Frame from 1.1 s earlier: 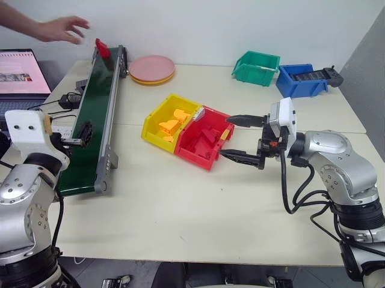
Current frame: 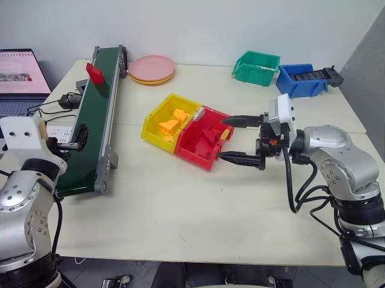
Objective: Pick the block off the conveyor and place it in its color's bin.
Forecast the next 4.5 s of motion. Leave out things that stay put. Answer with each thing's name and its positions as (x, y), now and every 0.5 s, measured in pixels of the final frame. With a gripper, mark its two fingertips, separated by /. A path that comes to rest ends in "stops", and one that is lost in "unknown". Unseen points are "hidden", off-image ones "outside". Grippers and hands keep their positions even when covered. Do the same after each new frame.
red block: (95, 74) (90, 90) (85, 107) (78, 131) (79, 145) (103, 122) (181, 123) (200, 134) (203, 142) (203, 143)
left gripper: (84, 124)/(43, 121) (77, 125)/(37, 121) (82, 130)/(42, 123) (95, 135)/(59, 124) (94, 142)/(70, 133) (119, 119)/(98, 108) (198, 124)/(179, 109) (217, 131)/(196, 113) (218, 129)/(192, 108) (210, 121)/(187, 102)
right gripper: (221, 121)/(217, 155) (220, 121)/(215, 155) (218, 122)/(213, 156) (217, 124)/(213, 160) (217, 125)/(214, 161) (224, 124)/(221, 159) (251, 124)/(242, 159) (259, 131)/(251, 167) (262, 130)/(253, 166) (263, 127)/(253, 163)

